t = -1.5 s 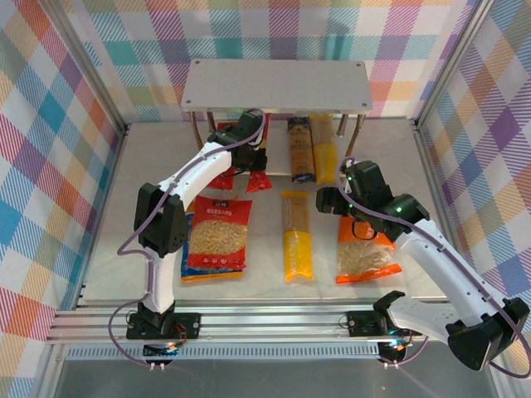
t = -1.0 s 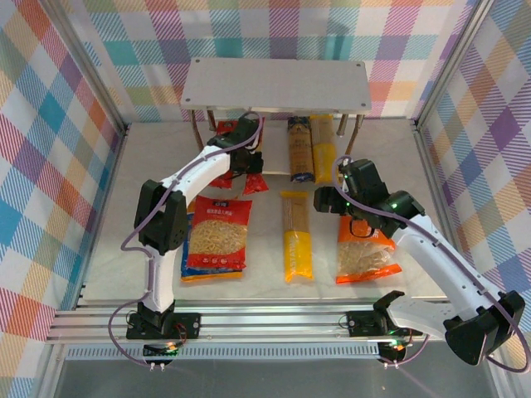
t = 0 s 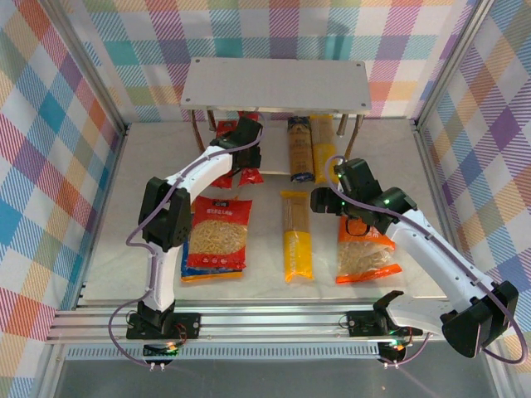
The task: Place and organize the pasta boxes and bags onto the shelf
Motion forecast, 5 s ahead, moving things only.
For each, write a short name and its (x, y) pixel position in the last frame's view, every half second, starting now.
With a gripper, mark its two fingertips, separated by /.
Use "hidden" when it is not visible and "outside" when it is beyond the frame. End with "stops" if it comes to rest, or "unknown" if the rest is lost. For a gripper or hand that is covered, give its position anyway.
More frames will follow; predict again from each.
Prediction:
yellow spaghetti pack: (296, 236) (296, 236) (296, 236) (296, 236) (296, 236) (296, 236) (296, 236) (295, 237) (293, 241) (273, 204) (273, 168)
robot's left gripper: (246, 157)/(250, 157) (242, 154)/(254, 155) (238, 160)/(254, 162) (240, 196)/(257, 200) (216, 206)/(240, 210) (212, 209)/(236, 211) (211, 211)/(235, 213) (213, 208)/(237, 210) (211, 203)/(234, 204) (205, 197)/(229, 198) (196, 194)/(222, 196)
robot's right gripper: (316, 200)/(342, 201) (316, 200)/(342, 201) (314, 202)/(340, 203) (304, 236)/(331, 234) (292, 252)/(319, 251) (285, 253)/(313, 251) (285, 255)/(308, 253) (290, 255)/(296, 255) (290, 264)/(296, 264) (271, 230)/(276, 229) (270, 185)/(275, 185)

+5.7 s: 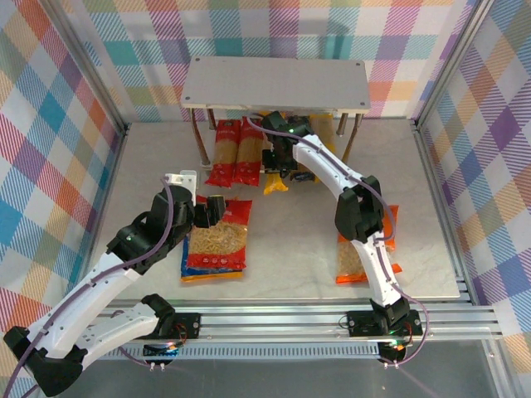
robot's left gripper: (191, 196)/(218, 198) (190, 196)/(216, 197) (190, 196)/(216, 198) (185, 196)/(213, 196) (172, 187)/(200, 181) (179, 162)/(204, 156) (185, 152)/(208, 146) (189, 152)/(208, 147) (193, 148)/(208, 145) (199, 148)/(208, 146) (201, 151)/(206, 150)
robot's right gripper: (272, 170)/(277, 170) (273, 162)/(278, 162) (268, 155)/(280, 155) (264, 156)/(286, 156) (278, 157)/(301, 157) (329, 187)/(355, 190) (347, 172)/(372, 180) (343, 155)/(365, 163) (343, 149)/(359, 155) (349, 150)/(350, 151) (350, 153)/(351, 154)

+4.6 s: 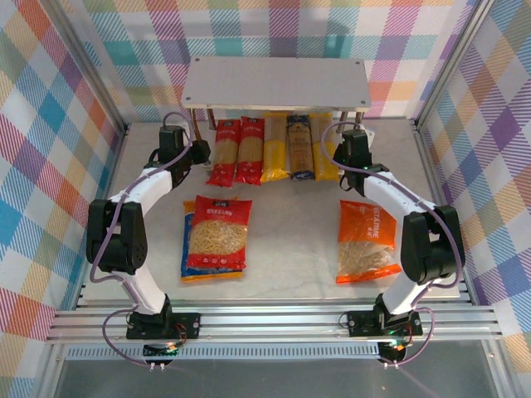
white two-tier shelf: (275, 113) (277, 117) (279, 121) stops
robot's left gripper: (201, 148)/(207, 147) (201, 152)/(207, 151) (203, 160)/(208, 159) (199, 162)/(211, 160) (190, 165)/(207, 162) (189, 199)/(206, 197) (169, 197)/(192, 191) (157, 196)/(183, 189) stops
robot's right gripper: (349, 150)/(350, 151) (350, 154)/(352, 154) (353, 158)/(355, 159) (353, 160)/(358, 162) (350, 159)/(373, 166) (302, 201)/(326, 199) (229, 236)/(255, 229) (207, 235)/(235, 228) (208, 238)/(234, 232) (215, 239)/(225, 237) (218, 238)/(219, 238)

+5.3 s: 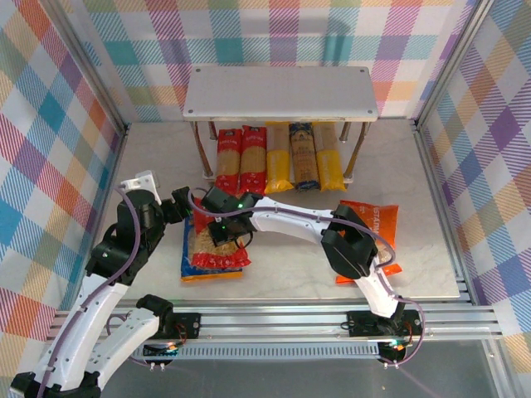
red pasta bag: (221, 233) (235, 235) (262, 204) (292, 153) (325, 96) (332, 73) (337, 74) (332, 82) (332, 86) stops
robot's left gripper: (159, 196)/(185, 189) (164, 195)/(189, 189) (169, 192)/(194, 186) (177, 183)/(201, 178) (181, 184)/(204, 179) (182, 184)/(206, 179) (185, 183)/(208, 179) (185, 183)/(209, 179) (186, 184)/(212, 180) (187, 185)/(212, 181) (186, 190)/(211, 186)
robot's right gripper: (219, 239)/(220, 238) (234, 240)/(235, 240) (262, 221)/(262, 221) (297, 152)/(298, 151) (330, 87)/(331, 87) (338, 68)/(339, 67) (341, 69)/(341, 68) (328, 80)/(352, 71) (326, 87)/(359, 78) (327, 95)/(361, 92) (328, 81)/(363, 84)

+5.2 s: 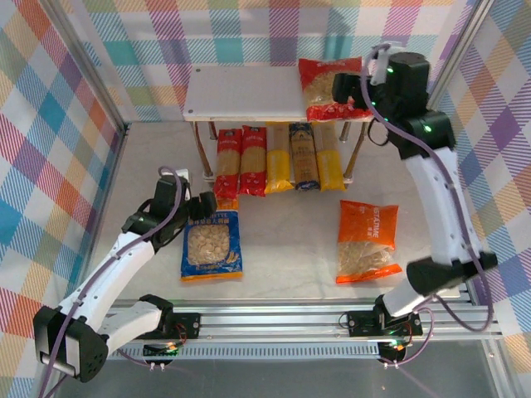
blue and orange pasta bag: (212, 240) (212, 240) (212, 239) (217, 229) (225, 228) (226, 236) (220, 241) (221, 215) (227, 164) (231, 110) (220, 86)
robot's left gripper: (186, 202)/(211, 199) (190, 236)/(215, 232) (195, 241)/(221, 236) (205, 231)/(225, 227) (226, 225)/(226, 225) (222, 241)/(223, 241) (218, 241)/(220, 240) (216, 220)/(218, 220) (223, 161)/(225, 161) (222, 99)/(224, 99) (212, 84)/(214, 84)
robot's right gripper: (342, 79)/(379, 81) (283, 183)/(315, 164) (273, 218)/(301, 199) (274, 219)/(302, 200) (276, 220)/(304, 202) (278, 218)/(307, 200) (283, 215)/(314, 199) (306, 213)/(339, 201) (298, 219)/(330, 206) (293, 226)/(324, 213) (291, 226)/(322, 213)

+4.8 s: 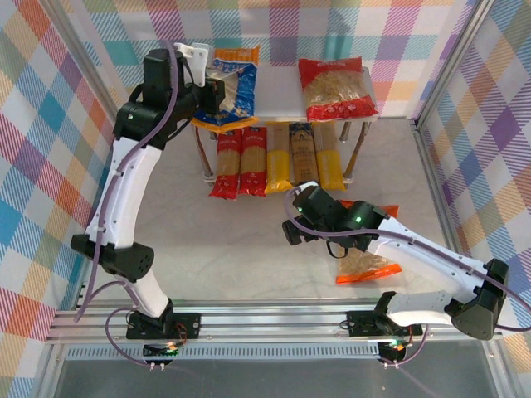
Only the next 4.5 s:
blue and orange pasta bag: (224, 89) (213, 83) (221, 81) (222, 86) stops
orange pasta bag: (367, 241) (367, 241) (367, 241) (367, 241) (367, 241) (367, 241) (359, 241) (347, 240) (319, 252) (306, 247)
robot's left gripper: (218, 84)/(220, 84) (209, 77)/(211, 78) (216, 75)/(218, 76) (204, 76)/(232, 83) (178, 56)/(214, 65) (191, 130)/(220, 143) (193, 143)/(222, 157) (197, 140)/(225, 153) (196, 137)/(224, 150) (191, 137)/(220, 151)
robot's right gripper: (292, 227)/(322, 213) (285, 226)/(315, 213) (280, 223)/(310, 210) (292, 214)/(324, 203) (329, 215)/(362, 216) (356, 242)/(387, 252) (353, 238)/(382, 247) (333, 239)/(361, 245) (307, 252)/(335, 256) (295, 242)/(321, 252)

